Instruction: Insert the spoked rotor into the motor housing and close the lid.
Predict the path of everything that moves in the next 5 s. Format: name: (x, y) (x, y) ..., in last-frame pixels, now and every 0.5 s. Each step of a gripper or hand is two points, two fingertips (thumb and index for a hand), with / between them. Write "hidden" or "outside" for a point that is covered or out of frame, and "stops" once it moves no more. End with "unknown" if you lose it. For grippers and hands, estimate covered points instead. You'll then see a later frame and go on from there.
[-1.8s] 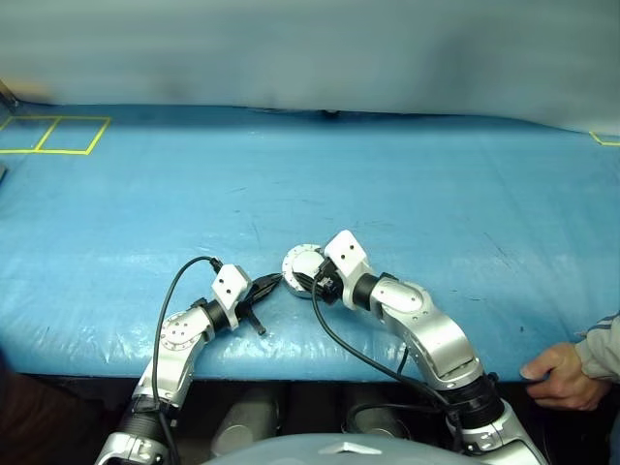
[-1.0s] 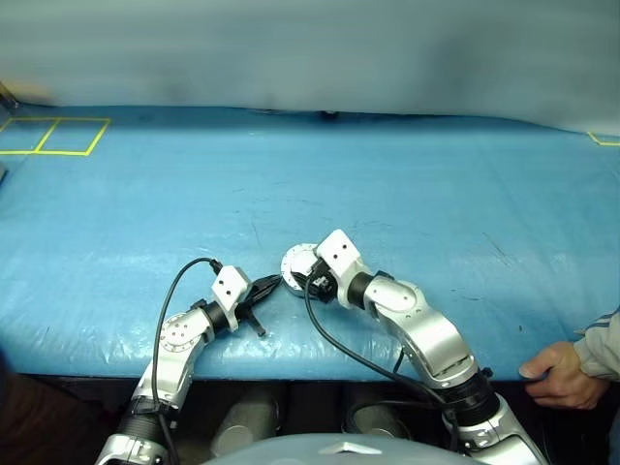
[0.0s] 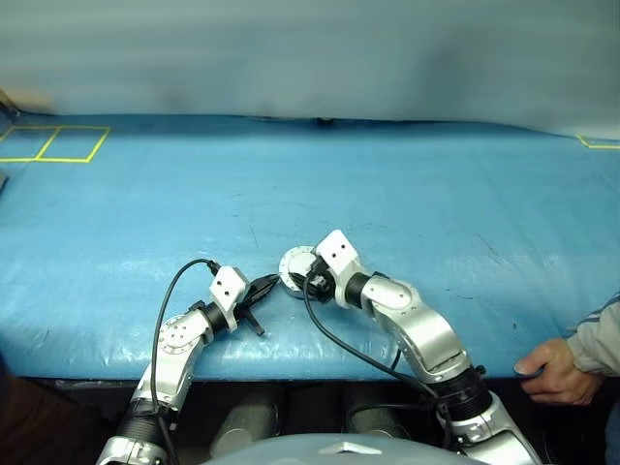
round silver lid: (303, 270) (301, 271) (299, 272) (298, 272) (300, 272) (303, 273) (305, 273) (306, 273) (306, 273) (305, 272) (314, 247)
round motor housing: (303, 277) (301, 278) (299, 279) (298, 279) (300, 280) (303, 281) (305, 281) (306, 281) (306, 280) (305, 279) (314, 254)
left gripper: (278, 274)/(280, 277) (277, 276)/(279, 279) (271, 267)/(273, 270) (276, 264)/(278, 266) (282, 265)/(283, 268) (284, 265)/(286, 268) (284, 264)/(286, 267) (282, 264)/(284, 266) (281, 264)/(283, 267) (279, 262)/(281, 265) (256, 230)/(259, 232)
right gripper: (289, 273)/(312, 252) (288, 275)/(310, 253) (286, 276)/(309, 254) (284, 276)/(308, 254) (283, 278)/(310, 255) (285, 280)/(313, 256) (299, 270)/(327, 254) (315, 267)/(340, 263) (318, 273)/(332, 278) (318, 273)/(324, 284) (332, 245)/(332, 259)
human hand: (515, 369)/(521, 386) (513, 368)/(519, 386) (511, 367)/(518, 385) (510, 368)/(517, 385) (511, 370)/(518, 387) (518, 378)/(524, 394) (524, 385)/(529, 400) (528, 388)/(532, 403) (529, 388)/(533, 404) (528, 387)/(532, 402) (524, 382)/(534, 399)

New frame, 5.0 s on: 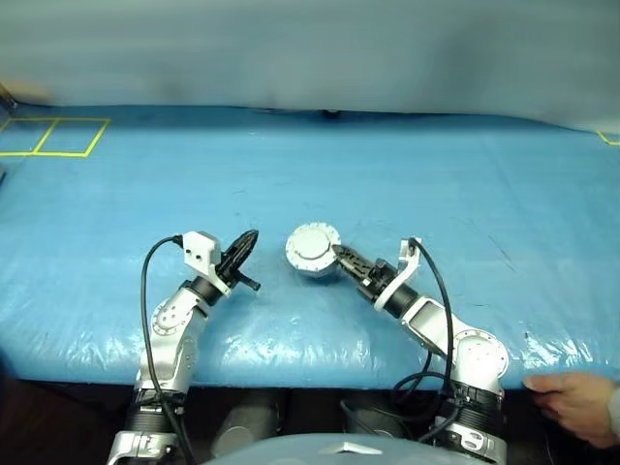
round silver lid: (314, 247) (324, 214) (306, 213) (296, 215) (295, 216) (298, 217) (300, 218) (299, 217) (298, 216) stops
round motor housing: (314, 254) (324, 221) (306, 219) (296, 221) (295, 221) (298, 221) (300, 222) (299, 221) (298, 220) stops
left gripper: (256, 230)/(259, 232) (255, 224)/(257, 227) (276, 225)/(278, 220) (284, 226)/(286, 213) (283, 226)/(285, 212) (283, 226)/(285, 214) (283, 225)/(285, 212) (282, 223)/(284, 209) (280, 221)/(282, 207) stops
right gripper: (332, 245)/(332, 259) (344, 215)/(342, 229) (328, 214)/(327, 227) (318, 214)/(318, 228) (318, 213)/(318, 228) (320, 212)/(320, 228) (315, 214)/(316, 229) stops

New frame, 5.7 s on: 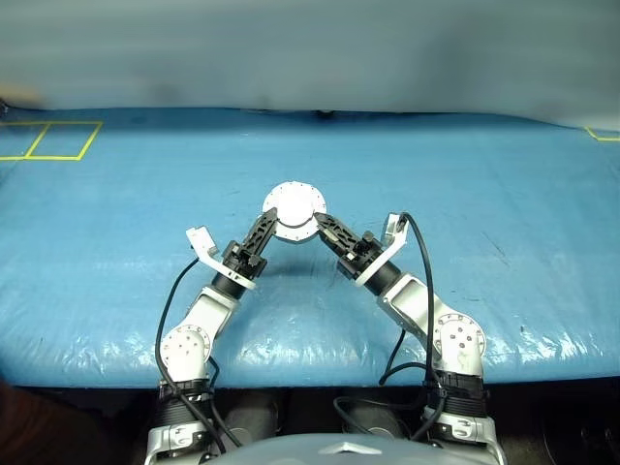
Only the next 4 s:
round silver lid: (294, 211) (289, 212) (283, 215) (286, 218) (280, 219) (243, 209) (246, 202) (239, 207) (240, 207)
round motor housing: (294, 215) (289, 216) (283, 218) (286, 221) (280, 222) (244, 214) (247, 207) (240, 212) (241, 212)
left gripper: (276, 221)/(276, 207) (281, 221)/(281, 206) (287, 222)/(288, 207) (292, 224)/(294, 209) (287, 224)/(288, 209) (249, 211)/(248, 199) (250, 201)/(250, 189) (222, 201)/(222, 194) (222, 192)/(256, 198)
right gripper: (314, 213)/(315, 228) (310, 213)/(311, 228) (305, 213)/(306, 229) (307, 215)/(309, 231) (309, 207)/(311, 228) (318, 207)/(321, 217) (315, 218)/(319, 230) (312, 221)/(318, 232) (335, 227)/(361, 223)

